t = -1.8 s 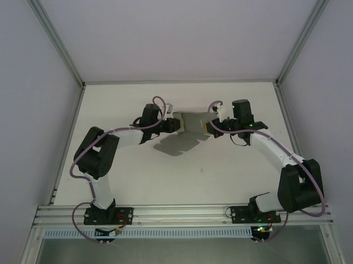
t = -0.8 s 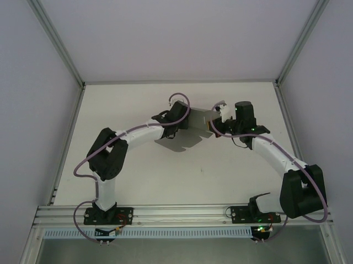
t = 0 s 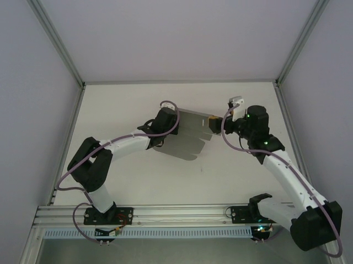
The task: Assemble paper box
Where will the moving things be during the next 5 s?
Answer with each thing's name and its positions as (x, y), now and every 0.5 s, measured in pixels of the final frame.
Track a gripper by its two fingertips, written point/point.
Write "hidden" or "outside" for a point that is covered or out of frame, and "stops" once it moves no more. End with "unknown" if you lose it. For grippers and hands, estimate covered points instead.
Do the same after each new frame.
robot's right gripper: (212, 116)/(230, 109) (212, 113)/(231, 110) (203, 116)/(220, 113) (214, 116)/(233, 114) (207, 121)/(223, 117) (199, 114)/(215, 112) (202, 106)/(220, 109) (220, 115)/(239, 118) (220, 129)/(239, 133) (215, 127)/(233, 130) (205, 122)/(222, 124)

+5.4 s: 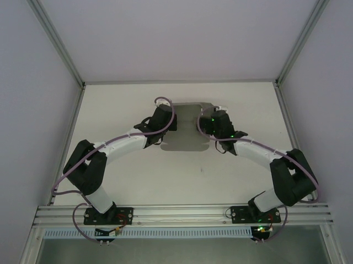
gray paper box: (186, 126) (187, 130) (187, 135) (188, 137) stops
robot's left gripper: (172, 115)/(172, 115) (173, 114)/(173, 114) (174, 123)/(174, 123) (176, 125)/(176, 125) (174, 125)/(178, 126) (176, 123)/(177, 123) (174, 122)/(174, 122) (170, 125)/(173, 125) (166, 128)/(175, 129) (166, 123)/(174, 125) (176, 122)/(176, 122)
robot's right gripper: (202, 119)/(220, 121) (204, 117)/(224, 119) (220, 119)/(239, 122) (195, 111)/(212, 111) (187, 119)/(203, 115) (187, 119)/(203, 115) (186, 118)/(203, 115) (186, 119)/(202, 117) (186, 121)/(203, 118) (187, 122)/(203, 119) (188, 119)/(205, 117)

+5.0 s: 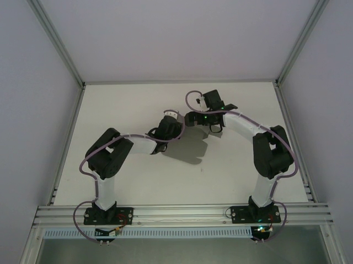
gray paper box: (188, 137) (188, 133) (187, 135) (186, 135) (187, 134) (187, 133) (186, 133) (186, 133) (184, 135) (185, 134) (187, 130)
robot's right gripper: (188, 119)/(205, 117) (212, 110)/(231, 109) (206, 119)/(225, 118) (202, 118)/(220, 117) (212, 120)/(226, 118) (217, 120)/(217, 120) (213, 119)/(224, 117) (226, 116)/(239, 116) (203, 128)/(210, 127) (197, 129)/(206, 125) (199, 120)/(202, 118)

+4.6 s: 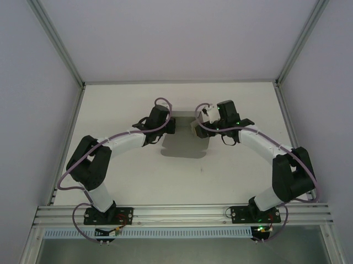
gray paper box: (185, 134) (188, 129) (189, 130) (190, 130) (191, 129) (193, 127) (195, 127) (196, 126) (199, 126) stops
robot's left gripper: (173, 120)/(174, 120) (173, 118)/(173, 118) (172, 117)/(172, 117) (177, 117)/(177, 117) (177, 118)/(177, 118) (178, 117)/(178, 117) (179, 117)/(179, 117) (179, 117)/(180, 117) (182, 116)/(183, 116) (183, 116)/(183, 116) (180, 112)/(181, 112)
robot's right gripper: (198, 127)/(207, 123) (199, 119)/(202, 118) (198, 120)/(206, 116) (198, 122)/(207, 118) (200, 119)/(206, 116) (198, 116)/(207, 113) (203, 115)/(208, 113) (206, 113)/(209, 113) (210, 111)/(214, 110) (211, 110)/(212, 110) (215, 109)/(216, 109)

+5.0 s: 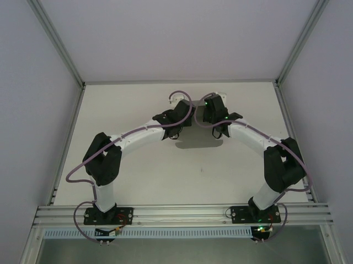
robot's right gripper: (215, 109)/(216, 109) (211, 110)/(213, 110) (202, 109)/(213, 108) (205, 113)/(221, 111) (232, 105)/(247, 106) (217, 117)/(225, 116) (208, 119)/(215, 117) (210, 111)/(212, 111) (211, 108)/(215, 109) (209, 108)/(214, 109) (214, 107)/(216, 107)

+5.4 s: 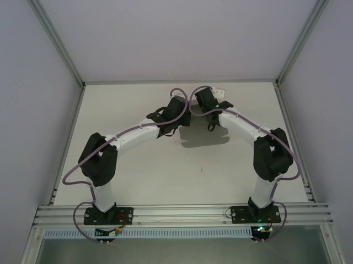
gray paper box: (204, 123) (206, 126) (197, 129) (186, 143) (180, 154) (181, 153) (181, 150) stops
robot's left gripper: (185, 112)/(186, 112) (186, 114)/(187, 114) (183, 115)/(183, 115) (181, 120)/(181, 120) (179, 139)/(180, 139) (179, 138)/(179, 139) (176, 136)/(177, 137) (178, 133)/(179, 138) (182, 126)/(186, 137) (146, 93)/(166, 103) (117, 122)/(139, 121)
robot's right gripper: (218, 107)/(219, 107) (218, 109)/(220, 109) (199, 108)/(216, 107) (217, 105)/(237, 109) (232, 113)/(253, 120) (236, 117)/(255, 124) (237, 117)/(257, 124) (237, 117)/(256, 125) (234, 118)/(253, 125) (219, 117)/(237, 119) (182, 134)/(188, 122)

